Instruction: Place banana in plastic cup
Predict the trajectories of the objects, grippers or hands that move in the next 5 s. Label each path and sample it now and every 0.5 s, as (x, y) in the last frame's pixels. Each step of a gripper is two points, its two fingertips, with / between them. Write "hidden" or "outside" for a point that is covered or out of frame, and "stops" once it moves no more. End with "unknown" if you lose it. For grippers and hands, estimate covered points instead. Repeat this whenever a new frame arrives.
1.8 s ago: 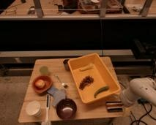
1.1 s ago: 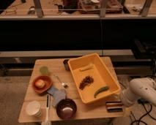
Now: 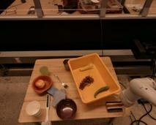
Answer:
yellow banana: (87, 68) (87, 68) (87, 68) (87, 68) (87, 68) (87, 68) (87, 68) (88, 69) (89, 71) (89, 73) (89, 73)
orange plastic bin: (93, 78) (93, 78) (93, 78) (93, 78) (93, 78) (93, 78) (93, 79) (93, 80) (93, 83) (93, 86) (93, 86)
bunch of dark grapes: (86, 82) (86, 82) (86, 82) (86, 82) (86, 82) (86, 82) (86, 83) (85, 83) (85, 86) (85, 88) (85, 89)
green chili pepper: (101, 91) (101, 91) (101, 91) (101, 91) (101, 91) (101, 91) (100, 92) (99, 94) (99, 98) (99, 101) (99, 101)
robot's right gripper: (122, 114)/(112, 96) (122, 114)/(112, 96) (138, 114)/(126, 93) (127, 99)/(116, 80) (112, 84)/(102, 68) (103, 71)/(96, 56) (96, 67)/(90, 54) (97, 71)/(91, 59) (99, 72)/(93, 59) (98, 72)/(92, 58) (99, 69)/(94, 55)

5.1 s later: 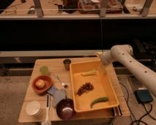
robot's right gripper: (99, 69)/(94, 55) (100, 79)/(94, 65) (97, 81)/(90, 68) (93, 77)/(90, 71) (94, 78)/(90, 69) (94, 77)/(89, 69) (93, 77)/(88, 68) (93, 76)/(89, 68) (92, 74)/(90, 70) (92, 73)/(91, 72) (92, 73)/(91, 72)

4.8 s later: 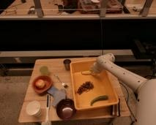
yellow banana: (89, 73) (90, 73) (90, 73) (91, 70) (90, 66) (87, 64) (79, 61) (75, 61) (72, 61) (67, 60) (58, 60)
robot's right gripper: (92, 73)/(91, 72) (92, 73)/(92, 72) (92, 73)/(92, 72) (94, 70)/(93, 69) (93, 66)/(92, 65) (88, 62)/(88, 62) (81, 59)/(80, 59) (75, 59)/(74, 58) (74, 59)/(74, 58) (73, 58)/(72, 58) (60, 57)/(59, 56)

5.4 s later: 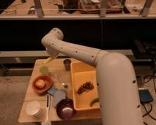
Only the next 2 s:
yellow banana: (49, 60) (49, 62) (47, 64) (46, 65) (42, 67)
robot's right gripper: (53, 57)/(52, 56) (52, 59)/(51, 58) (51, 60)/(50, 59) (50, 61)/(49, 61) (45, 64)/(44, 63)

